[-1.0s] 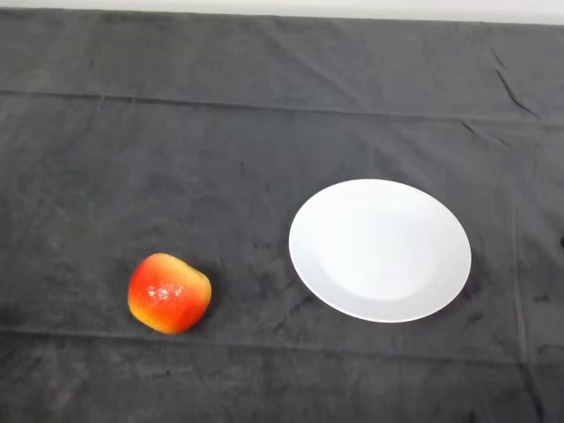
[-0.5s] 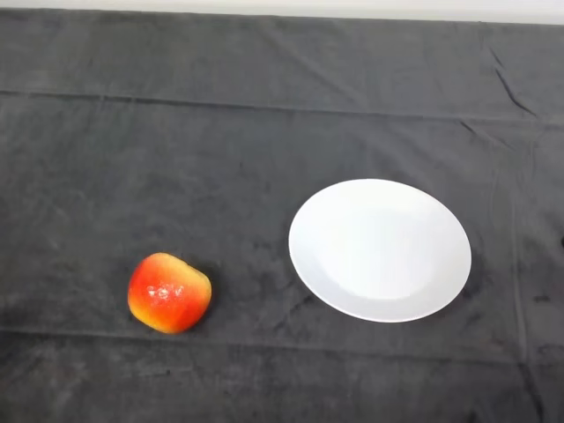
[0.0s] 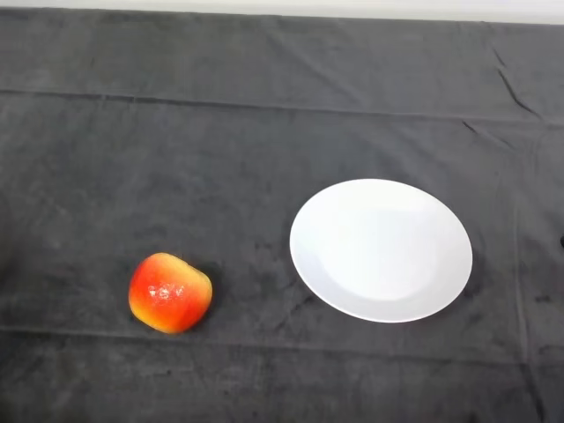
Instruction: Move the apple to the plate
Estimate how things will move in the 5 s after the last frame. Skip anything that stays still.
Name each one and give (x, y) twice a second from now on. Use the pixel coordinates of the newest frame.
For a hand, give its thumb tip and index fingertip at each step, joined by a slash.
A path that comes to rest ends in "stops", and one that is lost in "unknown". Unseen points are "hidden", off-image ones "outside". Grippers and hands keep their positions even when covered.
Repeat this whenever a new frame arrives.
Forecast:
red-yellow apple: (169, 293) (169, 293) (169, 293) (169, 293) (169, 293) (167, 288) (166, 278) (180, 219) (244, 175) (294, 177) (334, 218)
left black robot hand: outside (47, 218)/(0, 110) (152, 278)/(0, 122) (198, 308)/(82, 125) (212, 347)/(126, 167) (204, 327)/(185, 233) (203, 317)/(184, 226) (204, 265)/(201, 165) (267, 221)/(269, 123) (317, 223)/(322, 130) (354, 263)/(366, 171)

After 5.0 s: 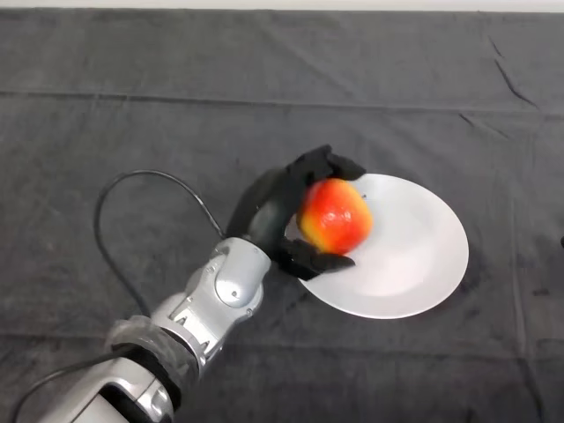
red-yellow apple: (334, 218) (359, 226) (369, 242) (372, 235) (368, 237) (375, 240) (373, 235) (375, 240) stops
left black robot hand: (354, 263)/(366, 171) (375, 278)/(388, 154) (361, 286)/(350, 111) (277, 205)/(228, 16) (170, 124)/(40, 0) (65, 160)/(0, 22) outside outside outside outside outside

